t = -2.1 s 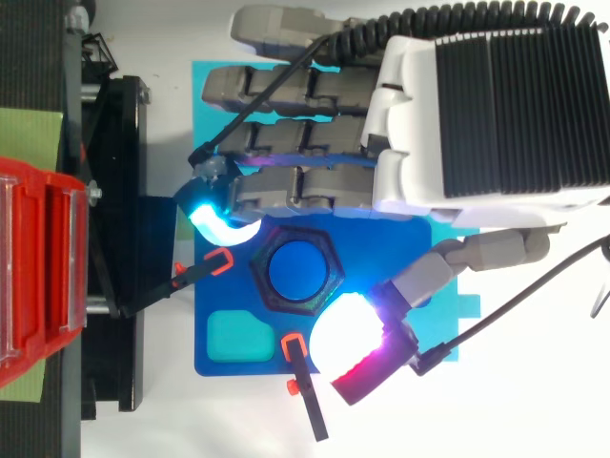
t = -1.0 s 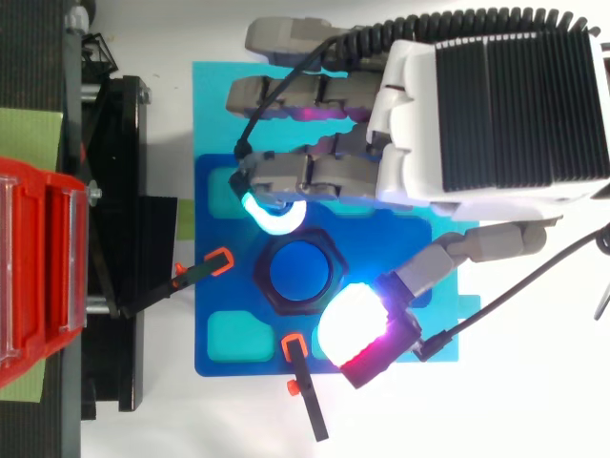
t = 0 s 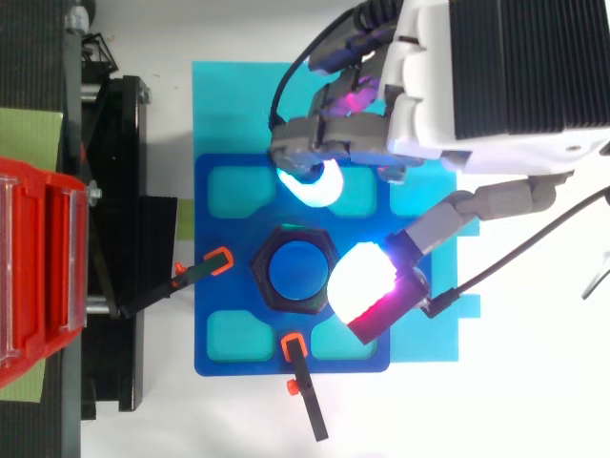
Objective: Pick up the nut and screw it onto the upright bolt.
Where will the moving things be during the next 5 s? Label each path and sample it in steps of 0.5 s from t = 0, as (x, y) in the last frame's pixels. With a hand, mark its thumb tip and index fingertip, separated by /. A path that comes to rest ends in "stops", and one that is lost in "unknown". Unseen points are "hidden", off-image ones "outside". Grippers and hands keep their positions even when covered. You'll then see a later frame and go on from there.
five-fingered robot hand: (349, 297)/(313, 189) (347, 317)/(266, 205) (343, 352)/(226, 236) (339, 405)/(220, 290) (343, 396)/(230, 285) (345, 378)/(248, 263) (351, 339)/(288, 222) (362, 300)/(338, 199) (373, 285)/(332, 179) (393, 281)/(285, 156) (366, 332)/(243, 222)

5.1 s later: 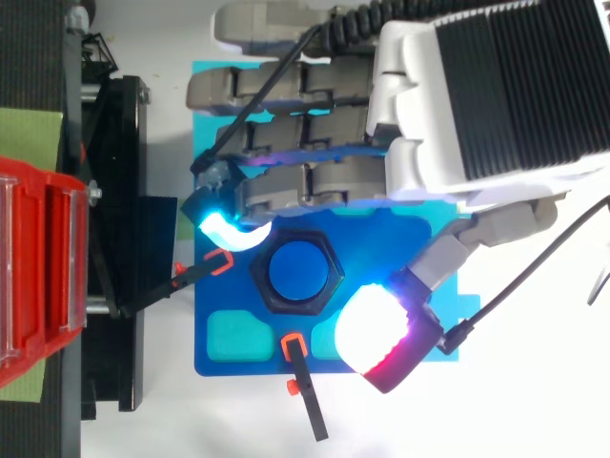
five-fingered robot hand: (360, 343)/(234, 235) (357, 338)/(241, 236) (355, 333)/(250, 234) (355, 323)/(269, 223) (359, 304)/(315, 206) (364, 290)/(290, 181) (359, 315)/(244, 194) (343, 354)/(218, 235) (333, 375)/(214, 261) (336, 373)/(224, 263) (338, 360)/(239, 252)

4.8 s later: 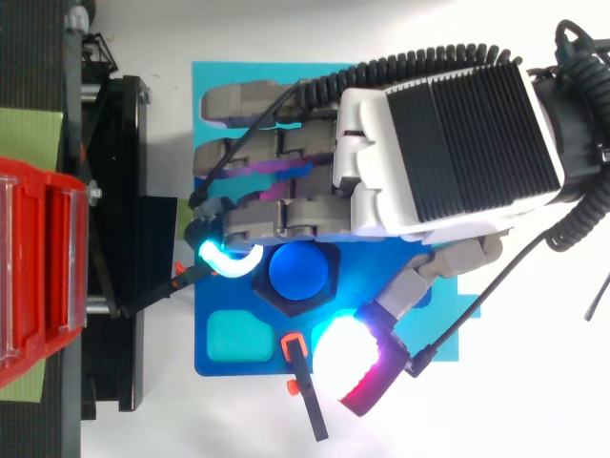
five-fingered robot hand: (336, 370)/(231, 261) (340, 345)/(253, 237) (357, 306)/(278, 199) (374, 267)/(304, 162) (354, 302)/(206, 178) (335, 364)/(200, 271) (338, 366)/(212, 277) (338, 362)/(220, 271) (341, 354)/(228, 265) (345, 358)/(237, 260) (348, 334)/(254, 233)

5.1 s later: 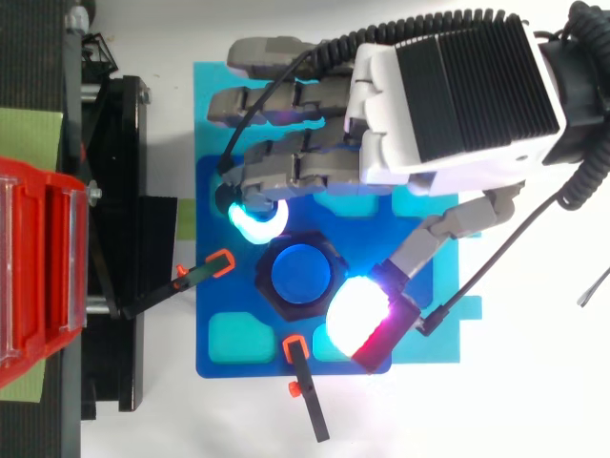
five-fingered robot hand: (348, 328)/(258, 227) (358, 289)/(318, 197) (359, 264)/(260, 155) (347, 333)/(207, 220) (340, 364)/(211, 258) (345, 373)/(221, 268) (347, 369)/(232, 263) (352, 339)/(260, 229) (363, 304)/(302, 205) (367, 289)/(283, 193) (362, 306)/(218, 199)

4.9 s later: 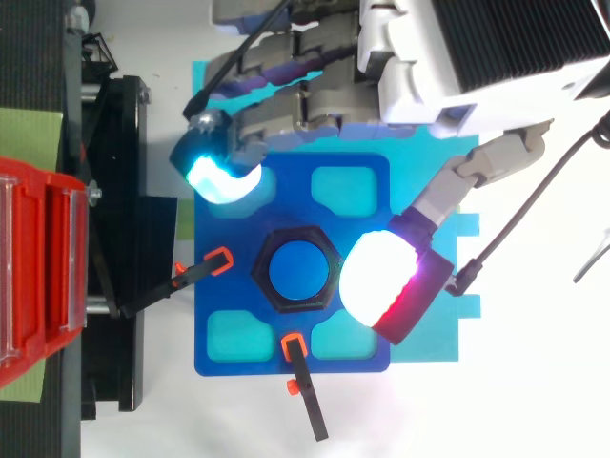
five-fingered robot hand: (365, 295)/(221, 186) (351, 350)/(205, 252) (346, 344)/(218, 254) (344, 336)/(230, 252) (339, 326)/(234, 247) (336, 323)/(238, 244) (335, 320)/(246, 236) (336, 314)/(255, 227) (340, 304)/(264, 219) (342, 301)/(269, 215) (350, 302)/(270, 213)

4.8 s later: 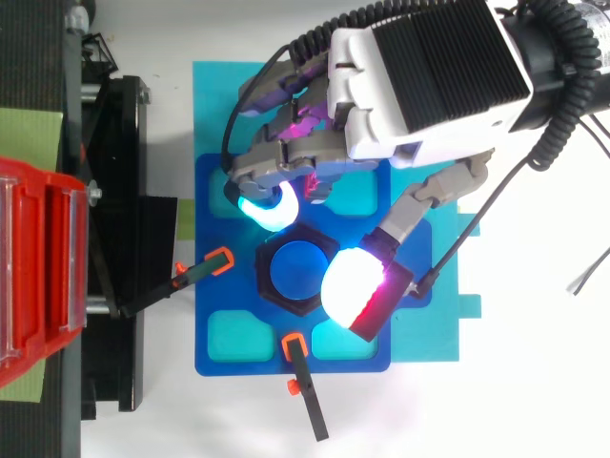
five-fingered robot hand: (342, 300)/(271, 214) (361, 306)/(269, 211) (380, 313)/(268, 209) (405, 310)/(271, 195) (448, 260)/(289, 126) (480, 200)/(326, 48) (591, 172)/(448, 33) (608, 191)/(483, 74) (608, 207)/(489, 82) (608, 215)/(491, 80) (608, 215)/(491, 80)

